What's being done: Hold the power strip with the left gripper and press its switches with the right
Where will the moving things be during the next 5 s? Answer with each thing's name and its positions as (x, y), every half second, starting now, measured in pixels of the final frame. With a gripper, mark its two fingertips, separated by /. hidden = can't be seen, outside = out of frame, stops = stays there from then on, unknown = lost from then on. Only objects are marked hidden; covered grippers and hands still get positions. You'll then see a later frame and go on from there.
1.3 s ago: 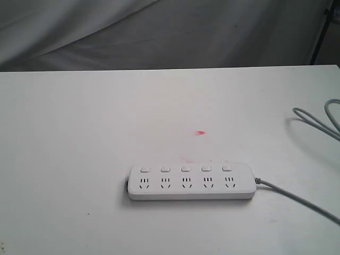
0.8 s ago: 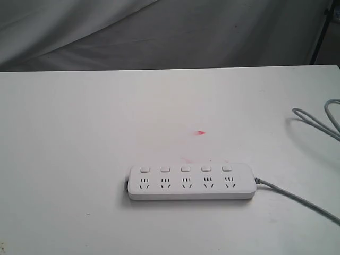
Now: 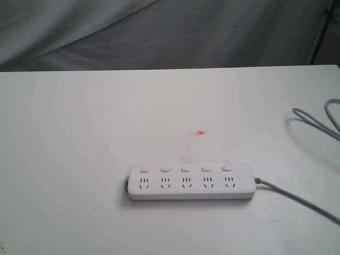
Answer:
left gripper: outside outside outside outside outside outside outside outside (33, 96)/(33, 101) (52, 115)/(52, 121) (75, 136)/(73, 145)

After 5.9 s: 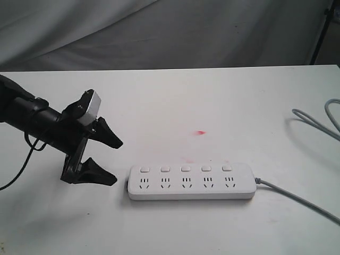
left gripper: (122, 144)/(116, 181) (129, 146)/(126, 181) (140, 152)/(136, 190) (143, 160)/(140, 197) (142, 162)/(141, 193) stops

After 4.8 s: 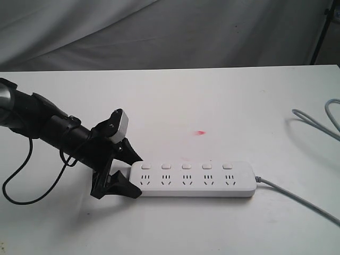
right gripper: outside outside outside (229, 30)/(231, 36) (190, 55)/(190, 67) (171, 72)/(168, 95) (152, 88)/(146, 123) (140, 115)/(139, 150) (142, 120)/(139, 154) (141, 125)/(139, 159) (141, 130)/(140, 164)

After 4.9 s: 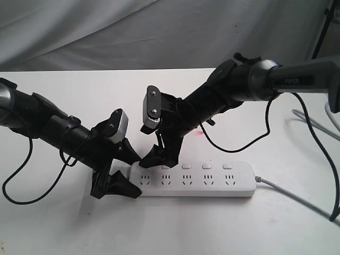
right gripper: (141, 131)/(140, 165) (142, 129)/(140, 163) (139, 130)/(137, 164) (138, 131)/(136, 165) (136, 112)/(134, 149) (142, 111)/(141, 148) (154, 114)/(152, 150) (160, 124)/(158, 158) (160, 130)/(157, 163) stops

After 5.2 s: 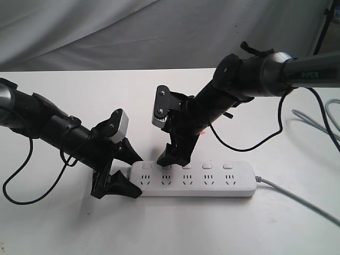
right gripper: (161, 130)/(157, 163) (158, 111)/(155, 148) (188, 115)/(183, 148) (186, 121)/(182, 154) (186, 124)/(181, 157) (185, 125)/(181, 157) (185, 130)/(181, 162) (185, 131)/(180, 163) (185, 123)/(180, 156) (188, 114)/(182, 148) (195, 121)/(191, 153)

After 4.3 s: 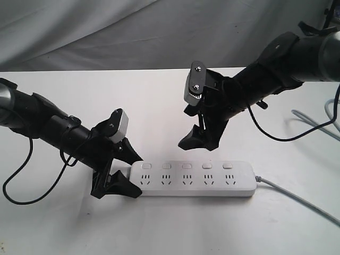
right gripper: (184, 112)/(179, 146) (192, 118)/(188, 151) (200, 124)/(196, 157) (203, 128)/(199, 159) (203, 129)/(198, 160) (203, 127)/(197, 159) (203, 120)/(198, 153) (203, 113)/(198, 147) (207, 110)/(202, 145) (214, 115)/(210, 149) (222, 119)/(218, 153)

